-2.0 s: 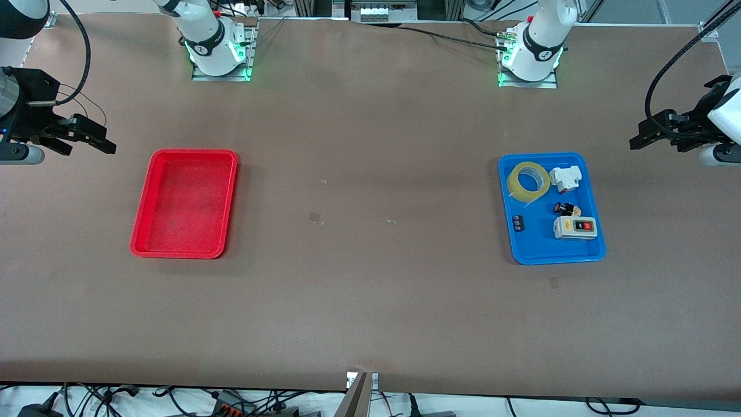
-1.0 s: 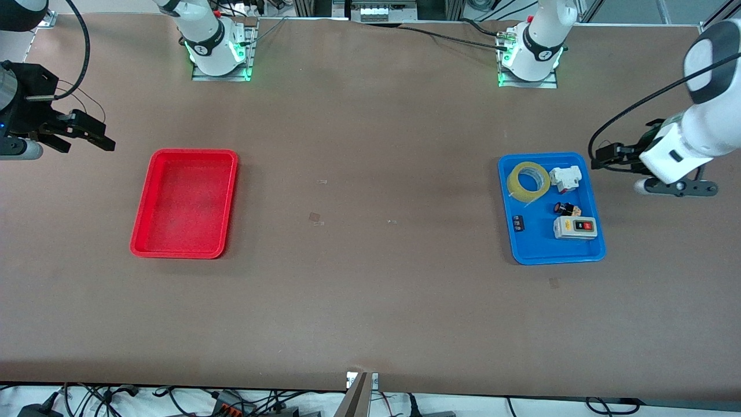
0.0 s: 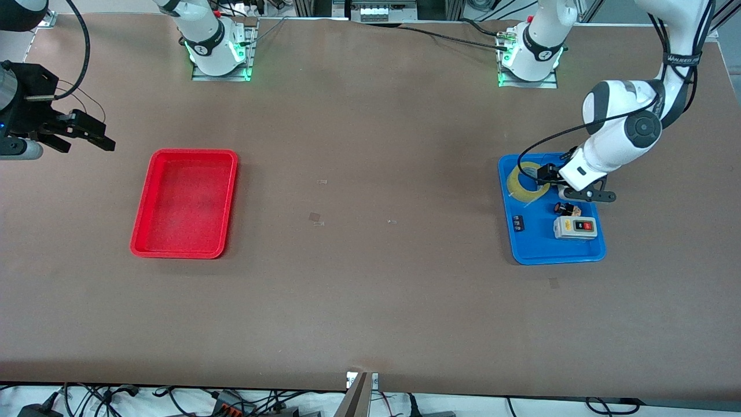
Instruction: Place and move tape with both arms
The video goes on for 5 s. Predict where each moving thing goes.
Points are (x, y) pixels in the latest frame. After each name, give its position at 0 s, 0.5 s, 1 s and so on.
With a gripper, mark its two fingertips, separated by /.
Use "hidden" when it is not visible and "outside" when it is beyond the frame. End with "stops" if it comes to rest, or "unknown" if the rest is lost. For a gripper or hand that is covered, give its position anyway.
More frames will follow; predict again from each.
yellow tape roll: (528, 182) (528, 182) (528, 183) (512, 189) (414, 196) (379, 196) (362, 196) stops
robot's left gripper: (541, 182)/(572, 185) (535, 183)/(559, 185) (543, 184)/(550, 184) (527, 188)/(534, 187) (424, 190)/(430, 187) (371, 189)/(378, 184) (374, 195)/(399, 177) (454, 191)/(485, 172) (536, 175)/(574, 163) (611, 143)/(657, 147) (631, 139)/(681, 146)
robot's right gripper: (62, 145)/(106, 145) (62, 145)/(106, 145) (62, 145)/(106, 145) (62, 145)/(106, 145) (62, 145)/(106, 145) (62, 145)/(106, 145) (63, 146)/(107, 146) (109, 163)/(149, 159) (211, 187)/(247, 178) (292, 196)/(325, 192) (321, 197)/(352, 194)

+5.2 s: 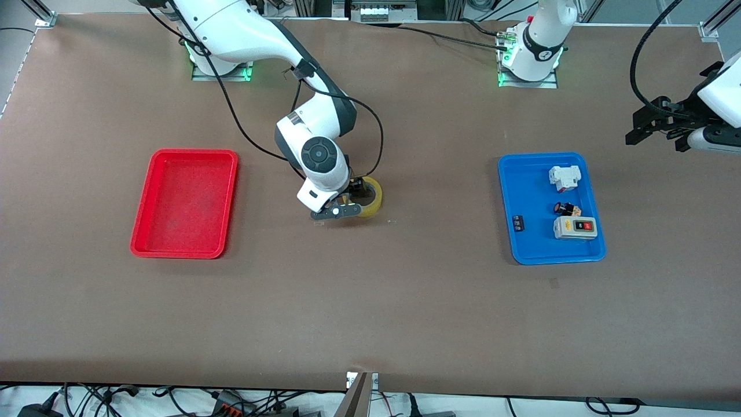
yellow tape roll: (362, 196) (362, 196) (351, 200) (280, 214) (202, 205) (190, 202) stops
robot's right gripper: (324, 196)/(354, 193) (332, 196)/(354, 192) (343, 200)/(350, 199) (241, 215)/(249, 216) (178, 198)/(186, 200) (166, 198)/(173, 199) (168, 199)/(175, 199) (136, 198)/(167, 200) (71, 186)/(113, 189) (56, 188)/(99, 190) (44, 192)/(89, 195)

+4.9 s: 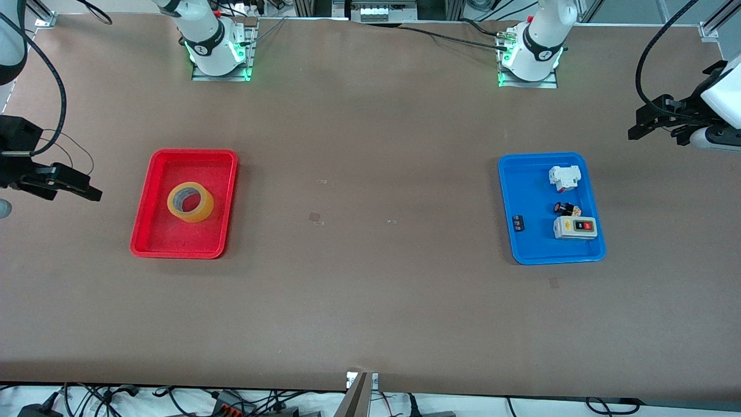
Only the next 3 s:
robot's right gripper: (48, 192)/(92, 194) (48, 188)/(92, 190) (62, 164)/(104, 166) (64, 161)/(106, 163) (62, 156)/(104, 158) (58, 153)/(100, 156) (61, 149)/(103, 151)

